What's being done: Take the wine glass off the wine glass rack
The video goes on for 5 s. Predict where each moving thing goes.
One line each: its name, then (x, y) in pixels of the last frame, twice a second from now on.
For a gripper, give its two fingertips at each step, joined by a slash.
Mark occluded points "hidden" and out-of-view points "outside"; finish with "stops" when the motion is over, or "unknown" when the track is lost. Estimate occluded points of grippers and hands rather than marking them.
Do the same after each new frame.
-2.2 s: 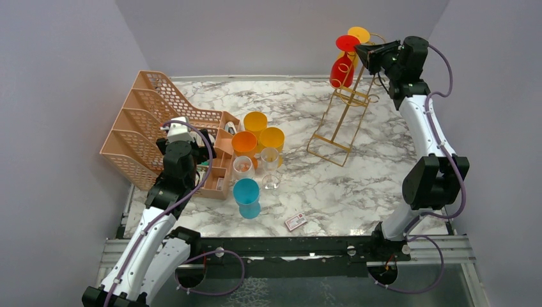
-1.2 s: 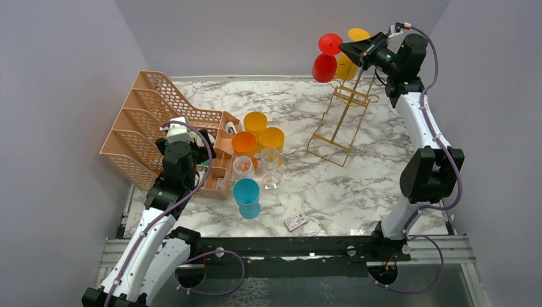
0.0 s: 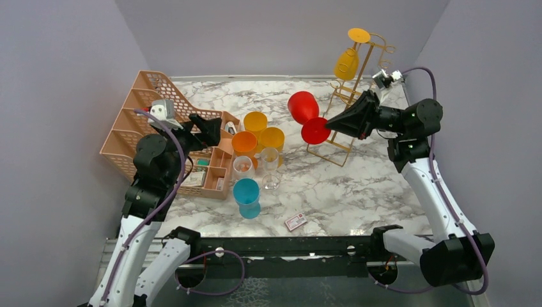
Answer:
red wine glass: (306, 113) (307, 125) (307, 126) (307, 127) (308, 128) (308, 129) (306, 137) (306, 148) (306, 155) (307, 157) (306, 159)
robot's left gripper: (195, 121)/(221, 118) (254, 125)/(268, 130) (300, 140)/(312, 150) (308, 141)/(308, 141) (310, 143)/(310, 143) (309, 146)/(309, 146) (293, 139)/(309, 151) (260, 120)/(282, 128) (274, 109)/(284, 116) (300, 130)/(304, 140) (306, 143)/(308, 150)
robot's right gripper: (326, 123)/(326, 122) (325, 135)/(325, 135) (325, 135)/(325, 134) (325, 136)/(325, 135) (325, 147)/(324, 140) (313, 149)/(313, 149) (315, 171)/(315, 170) (315, 183)/(315, 182) (316, 189)/(315, 188) stops

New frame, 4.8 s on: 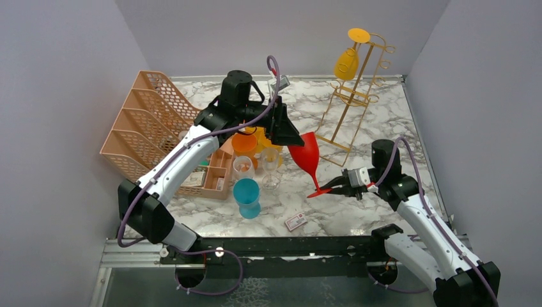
red wine glass: (307, 159) (304, 161) (303, 161) (299, 161) (294, 172) (284, 186) (278, 192) stops
robot's left gripper: (300, 134)/(305, 143) (308, 152)/(308, 153) (306, 155)/(306, 155) (300, 155)/(300, 155) (304, 175)/(304, 175) (295, 194)/(295, 194) (293, 196)/(293, 196) (291, 195)/(292, 196) (287, 197)/(289, 199) (286, 191)/(293, 200) (276, 163)/(298, 181)
robot's right gripper: (316, 191)/(316, 191) (315, 191)/(315, 191) (317, 193)/(315, 184) (321, 200)/(318, 184) (324, 175)/(331, 159) (330, 157)/(340, 151) (330, 155)/(340, 149) (330, 154)/(340, 149) (330, 154)/(340, 148) (330, 150)/(341, 144) (335, 133)/(352, 119)

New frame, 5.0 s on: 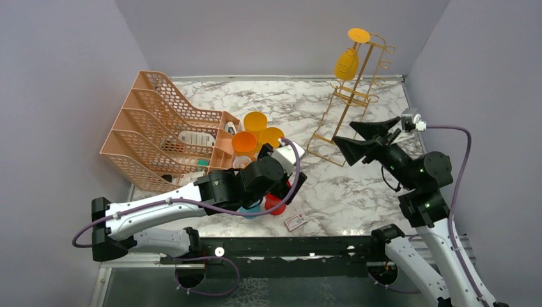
robot's left gripper: (277, 164)/(298, 183) (240, 120)/(267, 128) (201, 119)/(228, 119) (182, 140)/(209, 135) (180, 148)/(207, 143) stops
robot's right gripper: (335, 134)/(351, 121) (339, 107)/(362, 93) (357, 38)/(389, 41) (361, 37)/(380, 45) (364, 29)/(377, 36) (365, 33)/(373, 38) (364, 35)/(371, 39) (362, 35)/(368, 38) stops

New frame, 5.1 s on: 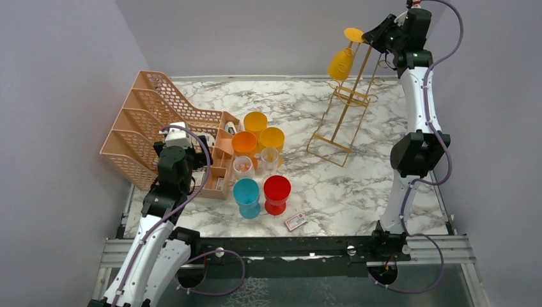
yellow wine glass: (344, 57) (345, 57) (344, 56) (348, 56) (349, 56) (346, 57) (347, 58) (348, 55) (343, 51) (338, 47) (319, 54)
robot's right gripper: (362, 36)/(365, 38) (361, 35)/(364, 38) (362, 36)/(364, 38) (363, 34)/(363, 34) (363, 38)/(364, 38) (362, 36)/(363, 38) (361, 37)/(361, 38) (360, 37)/(360, 37) (360, 31)/(360, 32) (356, 26)/(356, 26) (334, 30)/(334, 30)

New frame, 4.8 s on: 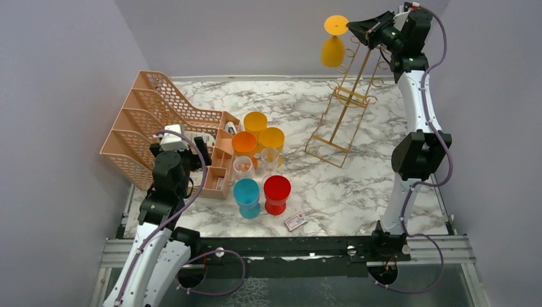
yellow wine glass: (334, 46) (297, 67) (292, 114) (301, 137) (303, 137) (299, 142) (298, 155) (299, 164) (302, 159) (320, 136) (294, 124)
robot's left gripper: (176, 147)/(204, 143) (202, 125)/(227, 127) (238, 116)/(252, 122) (297, 146)/(304, 155) (308, 157)/(308, 157) (299, 174)/(299, 174) (284, 200)/(284, 200) (284, 201)/(284, 202) (282, 180)/(280, 211) (258, 148)/(274, 177) (234, 130)/(261, 146)
robot's right gripper: (346, 26)/(346, 26) (312, 52)/(312, 52) (307, 108)/(307, 108) (315, 135)/(315, 134) (318, 143)/(319, 142) (322, 122)/(331, 112) (310, 139)/(311, 128) (312, 150)/(311, 150) (315, 148)/(315, 148) (328, 133)/(328, 132) (295, 126)/(295, 125)

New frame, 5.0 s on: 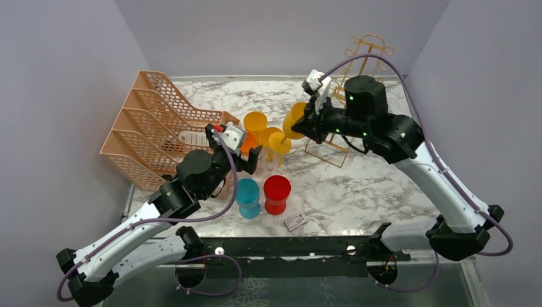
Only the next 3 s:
yellow wine glass: (294, 124) (290, 125) (285, 126) stops
robot's left gripper: (234, 130)/(261, 146) (226, 134)/(254, 144) (224, 136)/(252, 146) (224, 138)/(252, 148) (225, 140)/(253, 150) (224, 136)/(253, 144) (174, 114)/(205, 110)
robot's right gripper: (294, 125)/(294, 125) (281, 95)/(281, 95) (273, 110)/(273, 109) (273, 121)/(274, 120) (272, 119)/(274, 117) (269, 108)/(282, 95) (332, 69)/(365, 60)

